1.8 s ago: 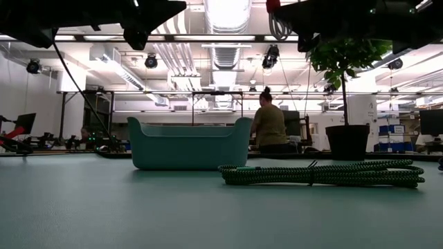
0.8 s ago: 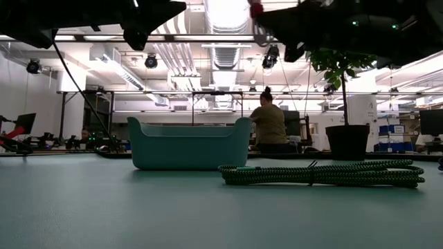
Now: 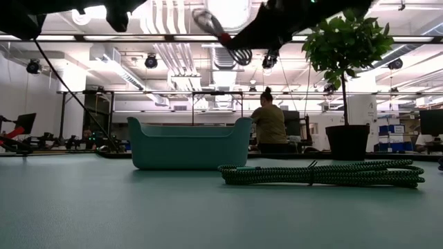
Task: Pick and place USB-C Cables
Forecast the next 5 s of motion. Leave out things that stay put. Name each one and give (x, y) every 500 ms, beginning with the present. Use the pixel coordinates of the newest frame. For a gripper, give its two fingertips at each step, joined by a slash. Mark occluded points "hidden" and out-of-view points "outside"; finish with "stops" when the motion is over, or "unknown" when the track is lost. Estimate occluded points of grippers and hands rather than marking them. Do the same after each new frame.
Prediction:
white coiled cable with red strap: (223, 37) (214, 42) (207, 63) (200, 84) (195, 113) (194, 128) hidden hidden hidden hidden hidden
right gripper: (225, 46)/(228, 43) (216, 48)/(219, 45) (211, 69)/(214, 66) (207, 90)/(209, 87) (203, 117)/(206, 114) (204, 133)/(206, 130) (206, 147)/(207, 144) (207, 156)/(208, 153) stops

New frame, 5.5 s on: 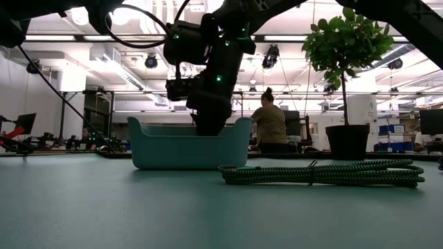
right gripper: (204, 156)/(206, 152) (204, 156)/(206, 152) (204, 155)/(206, 152) (200, 147)/(203, 144) (199, 112)/(203, 111) (219, 77)/(222, 75) (252, 70)/(251, 66) (290, 88)/(283, 83) (310, 127)/(302, 123) (308, 160)/(298, 154) (310, 178)/(300, 171)

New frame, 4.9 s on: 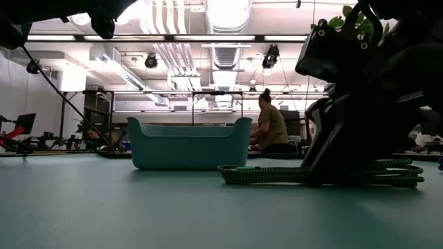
green braided cable bundle: (321, 174) (315, 141) (308, 108) (301, 85) (286, 51) (286, 19) (305, 2) hidden (330, 2) hidden hidden
right gripper: (311, 185)/(300, 177) (305, 152)/(297, 145) (298, 119)/(294, 113) (290, 96)/(288, 90) (272, 61)/(271, 54) (260, 24)/(260, 17) outside outside outside outside outside

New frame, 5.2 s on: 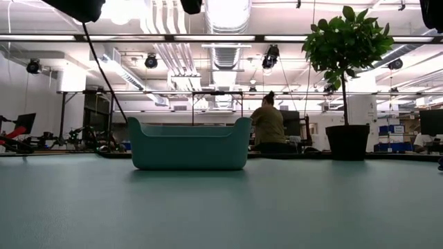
green braided cable bundle: hidden hidden hidden hidden hidden (244, 14) (198, 37) (183, 59) (178, 77) (193, 94) (200, 112)
left gripper: outside outside outside outside outside outside (218, 32)/(214, 29) (201, 63)/(199, 60) (195, 85)/(194, 82) (208, 102)/(207, 98) (214, 120)/(212, 117)

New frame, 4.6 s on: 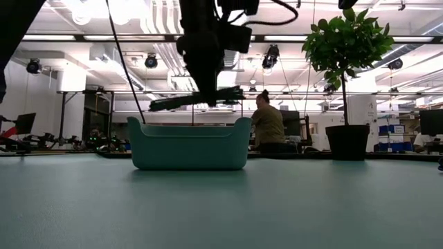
green braided cable bundle: (197, 99) (200, 116) (192, 127) hidden hidden hidden hidden hidden hidden hidden hidden
left gripper: (213, 107)/(211, 103) (214, 123)/(213, 120) (207, 134)/(206, 131) (205, 145)/(203, 142) (202, 156)/(201, 154) (203, 156)/(202, 153) (204, 156)/(202, 152) (214, 115)/(210, 113) (251, 29)/(245, 26) outside outside

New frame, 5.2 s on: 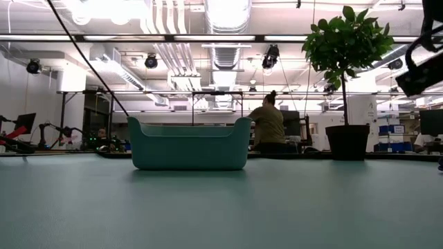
dark blue cable bundle: (441, 164) (440, 165) (433, 158) (416, 135) (356, 77) (303, 15) (283, 3) (277, 5) (278, 4) (281, 4) (283, 6)

